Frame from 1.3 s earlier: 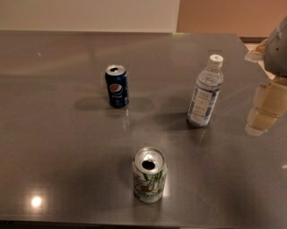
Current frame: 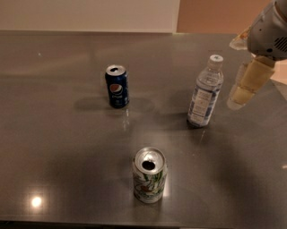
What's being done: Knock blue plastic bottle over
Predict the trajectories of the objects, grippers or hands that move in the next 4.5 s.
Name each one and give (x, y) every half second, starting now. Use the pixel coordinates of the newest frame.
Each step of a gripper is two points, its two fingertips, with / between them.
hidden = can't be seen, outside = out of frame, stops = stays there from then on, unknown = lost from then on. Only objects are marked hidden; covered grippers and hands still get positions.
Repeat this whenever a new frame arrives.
robot gripper: (232, 106)/(232, 45) (227, 107)/(230, 50) (222, 108)/(228, 54) (216, 109)/(225, 58) (211, 111)/(220, 63) (211, 107)/(219, 68) (226, 94)/(228, 76) (226, 88)/(226, 81) (225, 91)/(226, 77) (223, 97)/(226, 72)

